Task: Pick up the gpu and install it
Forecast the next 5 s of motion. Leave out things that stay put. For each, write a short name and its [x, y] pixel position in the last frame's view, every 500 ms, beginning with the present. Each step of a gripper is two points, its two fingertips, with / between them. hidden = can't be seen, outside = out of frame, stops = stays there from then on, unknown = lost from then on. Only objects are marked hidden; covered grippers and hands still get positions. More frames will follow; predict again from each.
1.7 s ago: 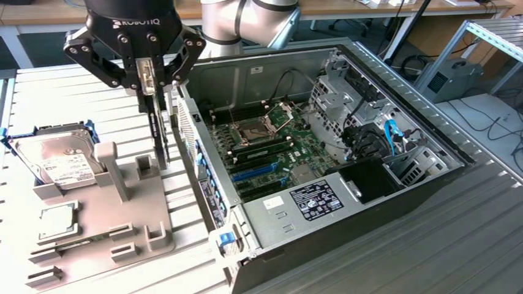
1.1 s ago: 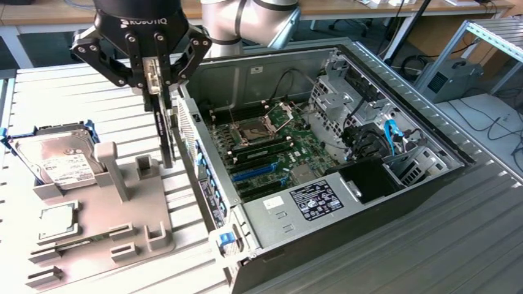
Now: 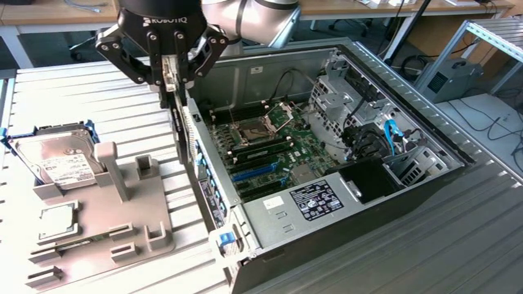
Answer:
graphics card: [177, 114] [184, 112] [192, 111] [200, 109] [208, 108] [215, 107] [221, 107] [226, 106] [230, 106] [234, 105] [238, 104]
gripper: [234, 92]/[222, 93] [239, 91]/[227, 92] [245, 91]/[234, 91] [253, 90]/[242, 90] [260, 89]/[249, 89] [265, 88]/[254, 89] [270, 88]/[260, 88] [275, 87]/[265, 88] [279, 87]/[268, 87] [282, 86]/[272, 87] [286, 86]/[276, 86]

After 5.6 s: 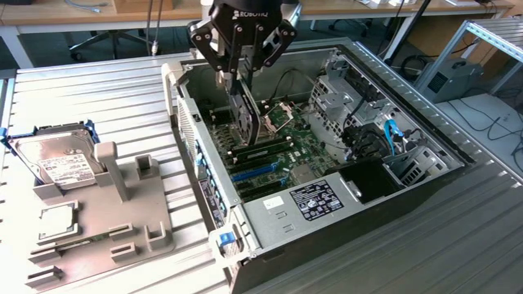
graphics card: [243, 104] [246, 104] [250, 103] [254, 103] [257, 103] [261, 103] [265, 104] [269, 104] [273, 104] [278, 104] [282, 105]
gripper: [291, 85]/[281, 86] [295, 85]/[285, 85] [298, 85]/[288, 86] [300, 86]/[290, 87] [303, 87]/[293, 88] [306, 88]/[296, 89] [310, 88]/[300, 89] [313, 88]/[304, 89] [318, 88]/[309, 89] [322, 90]/[313, 90] [326, 92]/[317, 92]

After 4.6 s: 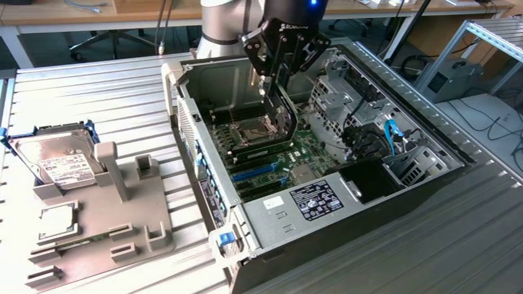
graphics card: [279, 105] [282, 105] [286, 106] [289, 107] [292, 108] [294, 109] [296, 110] [297, 111] [299, 112] stops
gripper: [323, 90]/[314, 91] [326, 92]/[317, 92] [329, 94]/[321, 94] [332, 96]/[324, 97] [335, 98]/[326, 99] [337, 100]/[328, 100] [338, 101]/[330, 102] [340, 103]/[332, 103] [342, 104]/[334, 105] [344, 106]/[336, 106] [346, 107]/[338, 108]

